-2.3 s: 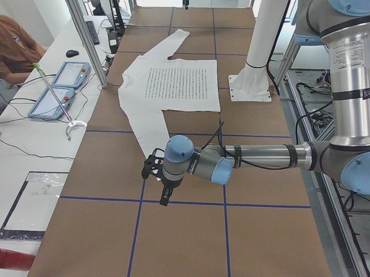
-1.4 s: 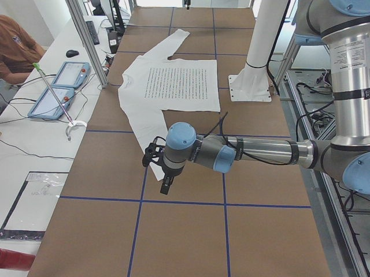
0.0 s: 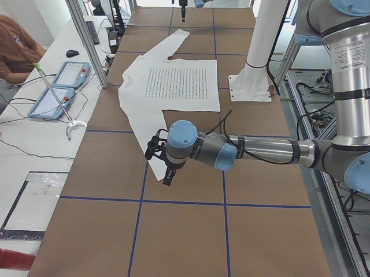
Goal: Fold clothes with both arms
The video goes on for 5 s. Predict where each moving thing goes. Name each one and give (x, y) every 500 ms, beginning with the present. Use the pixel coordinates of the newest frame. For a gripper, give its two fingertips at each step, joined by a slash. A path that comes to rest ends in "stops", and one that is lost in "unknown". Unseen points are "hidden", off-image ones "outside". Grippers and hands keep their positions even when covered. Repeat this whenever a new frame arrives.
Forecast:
robot's right gripper: (184, 22)/(184, 18) (180, 28)/(181, 25) (179, 30)/(180, 26) (180, 31)/(181, 27) (180, 32)/(182, 28) (181, 32)/(182, 29) (181, 31)/(181, 31) (178, 30)/(178, 30) (172, 32)/(172, 32) (160, 52)/(160, 52) (154, 76)/(154, 76)

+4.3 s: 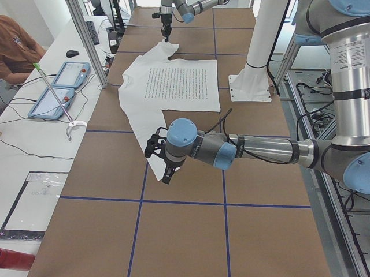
robot's left gripper: (167, 179)/(174, 160) (166, 178)/(174, 159) (166, 178)/(174, 160) (166, 178)/(174, 159) (167, 178)/(175, 159) (167, 178)/(175, 159) (169, 180)/(175, 160) (167, 182)/(170, 164) (167, 181)/(169, 165) (160, 180)/(162, 166) (161, 181)/(163, 168)
robot's right gripper: (166, 43)/(166, 43) (155, 68)/(155, 68) (157, 85)/(157, 85) (161, 90)/(161, 90) (161, 92)/(162, 92) (161, 93)/(162, 93) (159, 93)/(164, 91) (156, 86)/(163, 85) (155, 74)/(162, 73) stops

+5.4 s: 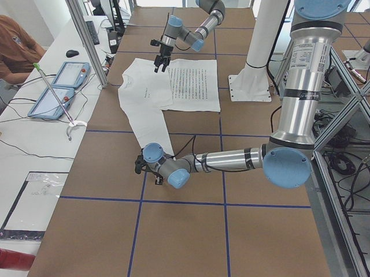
white long-sleeve printed shirt: (164, 98) (164, 98) (164, 97) (164, 95) (165, 92) (167, 87) stops
robot's left gripper: (161, 181)/(163, 170) (162, 181)/(163, 173) (162, 176)/(162, 176) (158, 150)/(158, 150) (157, 93)/(157, 93) (162, 57)/(162, 57) (165, 48)/(165, 48) (170, 52)/(170, 52) (170, 53)/(169, 49) (173, 62)/(171, 55) (179, 74)/(178, 66)
robot's right gripper: (156, 73)/(162, 72) (156, 73)/(162, 72) (156, 72)/(163, 72) (158, 66)/(165, 66) (158, 48)/(164, 48) (163, 36)/(167, 35) (165, 32)/(169, 31) (166, 31)/(169, 30) (166, 32)/(169, 30) (173, 35)/(177, 34) (190, 49)/(196, 47)

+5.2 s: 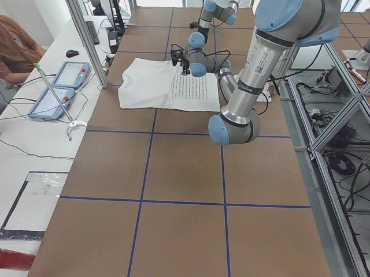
robot's left gripper: (182, 75)/(181, 67) (192, 81)/(190, 73) (202, 88)/(199, 81) (204, 88)/(201, 81) (204, 89)/(201, 82) (207, 95)/(204, 88) (218, 105)/(214, 99) (223, 110)/(219, 104) (223, 112)/(219, 106) (221, 113)/(218, 108) (219, 110)/(219, 110)
robot's right gripper: (195, 52)/(201, 50) (205, 59)/(211, 56) (210, 61)/(217, 58) (211, 62)/(218, 59) (213, 63)/(217, 60) (215, 62)/(215, 62) (216, 60)/(216, 60) stops

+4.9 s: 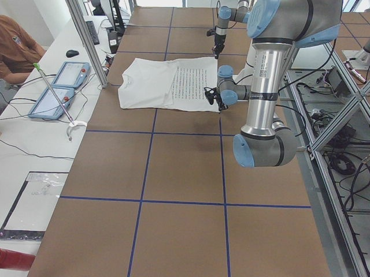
white long-sleeve printed shirt: (169, 84) (169, 83) (174, 83) (181, 83) (176, 83) (170, 84) (167, 85) (164, 85) stops
robot's left gripper: (220, 110)/(220, 110) (220, 105)/(220, 105) (227, 96)/(227, 96) (236, 91)/(236, 90) (220, 80)/(220, 80) (187, 78)/(187, 78) (154, 87)/(154, 87) (143, 95)/(143, 95) (141, 101)/(141, 100) (141, 103)/(141, 103) (142, 105)/(142, 104)
robot's right gripper: (216, 59)/(216, 59) (216, 58)/(216, 58) (220, 53)/(221, 53) (226, 50)/(227, 50) (212, 43)/(212, 43) (189, 44)/(189, 44) (169, 46)/(170, 46) (155, 54)/(155, 54) (150, 58)/(151, 57) stops

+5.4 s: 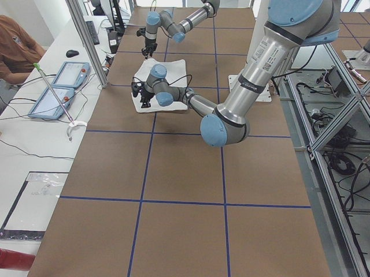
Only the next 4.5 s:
white long-sleeve printed shirt: (161, 85) (161, 85) (161, 85) (161, 85) (161, 85) (161, 85) (168, 84) (180, 81) (193, 78) (199, 77)
robot's left gripper: (142, 108)/(141, 102) (143, 108)/(142, 102) (143, 107)/(142, 101) (143, 106)/(142, 101) (143, 106)/(142, 100) (143, 105)/(142, 99) (144, 101)/(143, 95) (161, 97)/(159, 90) (190, 97)/(186, 90) (202, 100)/(197, 93)
robot's right gripper: (146, 58)/(151, 56) (161, 56)/(167, 53) (173, 59)/(180, 57) (177, 63)/(184, 61) (178, 63)/(185, 61) (182, 62)/(182, 62) (193, 59)/(193, 59) (218, 59)/(218, 59) (233, 59)/(234, 59) (239, 59)/(239, 59)

